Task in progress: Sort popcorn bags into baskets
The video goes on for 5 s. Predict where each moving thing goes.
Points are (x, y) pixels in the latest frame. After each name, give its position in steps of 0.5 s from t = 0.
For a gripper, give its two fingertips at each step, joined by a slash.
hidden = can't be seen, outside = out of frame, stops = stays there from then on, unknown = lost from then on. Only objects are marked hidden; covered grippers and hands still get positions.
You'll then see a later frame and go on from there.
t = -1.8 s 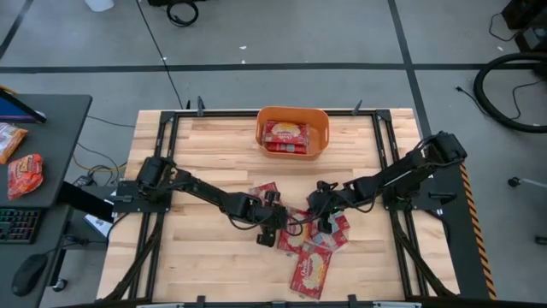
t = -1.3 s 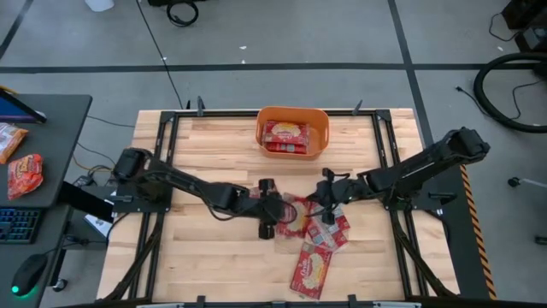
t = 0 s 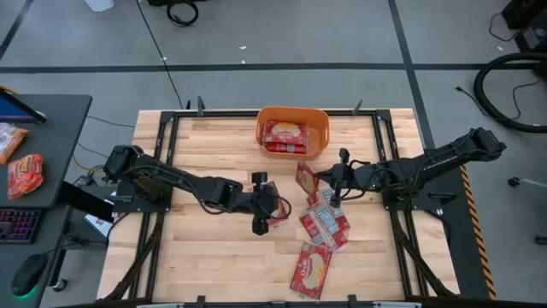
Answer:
red popcorn bag: (307, 179) (295, 163) (283, 147) (274, 134) (276, 134) (279, 134) (281, 133) stops
red popcorn bag: (268, 204) (268, 204) (268, 204) (268, 204) (268, 204) (268, 204) (268, 204) (268, 204) (269, 204) (272, 201) (279, 199)
robot's left gripper: (279, 197)/(279, 208) (271, 207)/(271, 217) (258, 196)/(260, 206) (252, 192)/(253, 202) (251, 193)/(253, 203) (250, 194)/(252, 203) (250, 194)/(250, 204) (253, 194)/(251, 202) (254, 191)/(251, 197) (254, 195)/(254, 196) (265, 193)/(265, 193)
robot's right gripper: (314, 174)/(314, 174) (312, 163)/(312, 163) (304, 149)/(304, 149) (280, 123)/(280, 123) (275, 112)/(276, 112) (295, 126)/(297, 124) (312, 136)/(314, 133) (303, 155)/(305, 151) (296, 175)/(297, 170) (291, 186)/(292, 181) (291, 203)/(291, 194)

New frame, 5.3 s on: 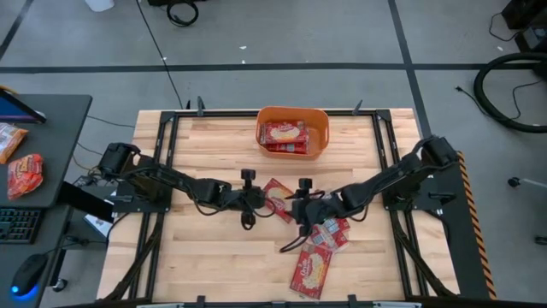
red popcorn bag: (281, 200) (283, 201) (284, 201) (284, 201) (284, 199) (283, 198) (281, 199) (277, 200) (276, 196) (282, 166) (291, 133)
robot's left gripper: (266, 193)/(266, 193) (262, 194)/(262, 198) (265, 194)/(264, 198) (266, 195)/(266, 200) (266, 195)/(266, 200) (269, 205)/(268, 211) (267, 194)/(266, 207) (267, 200)/(267, 206) (264, 197)/(264, 199) (274, 171)/(274, 172) (279, 133)/(280, 135)
robot's right gripper: (285, 212)/(285, 199) (292, 222)/(290, 210) (298, 221)/(294, 210) (297, 216)/(292, 206) (295, 213)/(294, 210) (293, 210)/(293, 209) (283, 216)/(282, 216) (279, 215)/(279, 214) (298, 203)/(298, 197) (321, 195)/(322, 188) (329, 192)/(331, 185)

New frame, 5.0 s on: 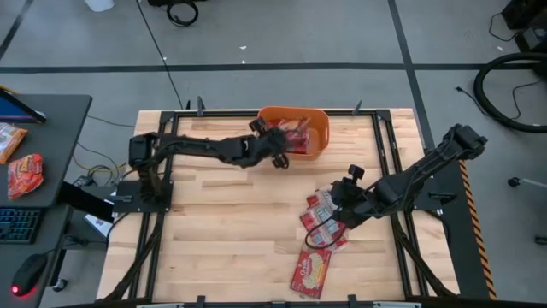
red popcorn bag: (311, 270) (311, 270) (311, 270) (311, 270) (310, 271) (307, 273) (302, 273) (297, 273) stops
robot's left gripper: (279, 133)/(280, 135) (279, 130)/(282, 133) (282, 138)/(285, 148) (294, 190)/(292, 199) (301, 211)/(297, 220) (307, 216)/(304, 225) (305, 209)/(303, 218) (304, 208)/(301, 217) (303, 209)/(301, 217) (303, 210)/(301, 219) (303, 215)/(300, 224)
robot's right gripper: (329, 192)/(331, 185) (324, 197)/(326, 190) (328, 213)/(328, 206) (336, 233)/(336, 226) (349, 231)/(349, 224) (331, 234)/(330, 227) (319, 229)/(319, 219) (321, 225)/(320, 214) (321, 229)/(320, 218) (313, 231)/(310, 221) (316, 233)/(312, 225)

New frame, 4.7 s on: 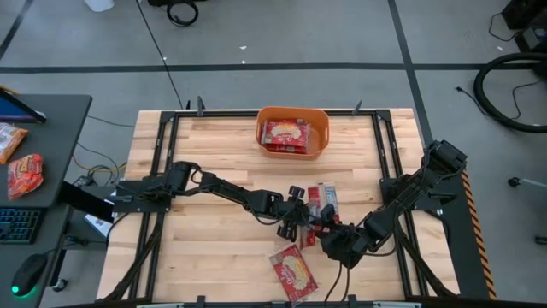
red popcorn bag with nutrition label: (315, 226) (313, 228) (306, 204) (300, 180) (291, 145) (282, 133) (280, 133) (281, 134) (286, 136) (293, 133) (294, 131)
robot's left gripper: (303, 211)/(301, 220) (303, 215)/(300, 224) (288, 207)/(286, 214) (272, 192)/(272, 199) (261, 178)/(262, 185) (247, 162)/(249, 168) (244, 162)/(246, 169) (246, 167)/(247, 174) (245, 168)/(247, 175) (245, 170)/(246, 176) (244, 183)/(245, 189)
robot's right gripper: (313, 233)/(310, 222) (317, 232)/(315, 227) (318, 221)/(318, 220) (306, 183)/(306, 183) (295, 145)/(295, 144) (282, 135)/(283, 132) (287, 144)/(291, 135) (276, 141)/(278, 132) (287, 134)/(290, 127) (289, 131)/(292, 124) (281, 215)/(279, 206)

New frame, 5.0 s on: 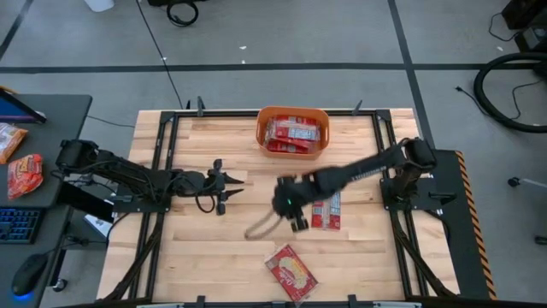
red popcorn bag: (291, 273) (291, 273) (291, 274) (289, 217) (287, 212) stops
robot's left gripper: (244, 183)/(245, 189) (246, 183)/(246, 189) (246, 182)/(246, 189) (246, 182)/(247, 188) (253, 186)/(253, 192) (267, 193)/(266, 205) (277, 199)/(274, 208) (273, 202)/(272, 209) (274, 202)/(272, 208) (277, 204)/(275, 208) (277, 206)/(277, 206)
robot's right gripper: (281, 215)/(279, 206) (293, 255)/(289, 246) (289, 270)/(286, 264) (288, 214)/(289, 208) (291, 207)/(292, 201) (306, 217)/(307, 211) (299, 217)/(300, 211) (300, 217)/(301, 211) (300, 220)/(302, 214) (298, 219)/(299, 213) (298, 217)/(298, 210)

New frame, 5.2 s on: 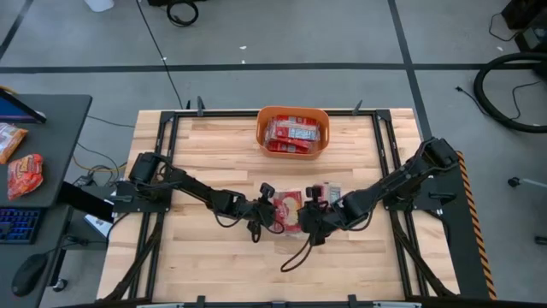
red popcorn bag: (287, 211) (288, 210) (289, 209) (289, 208) (294, 199) (299, 173) (295, 147) (287, 134) (288, 130) (290, 128) (291, 127)
robot's left gripper: (277, 207)/(277, 207) (279, 206)/(279, 206) (280, 206)/(280, 207) (279, 206)/(279, 207) (278, 199)/(277, 206) (274, 195)/(273, 202) (262, 188)/(262, 195) (259, 187)/(259, 194) (252, 191)/(252, 198) stops
robot's right gripper: (298, 219)/(298, 212) (295, 232)/(293, 219) (293, 228)/(292, 217) (292, 220)/(292, 218) (296, 214)/(296, 212) (304, 184)/(304, 182) (292, 156)/(293, 155) (293, 138)/(294, 136) (291, 125)/(294, 123) (272, 125)/(277, 119) (279, 175)/(281, 166)

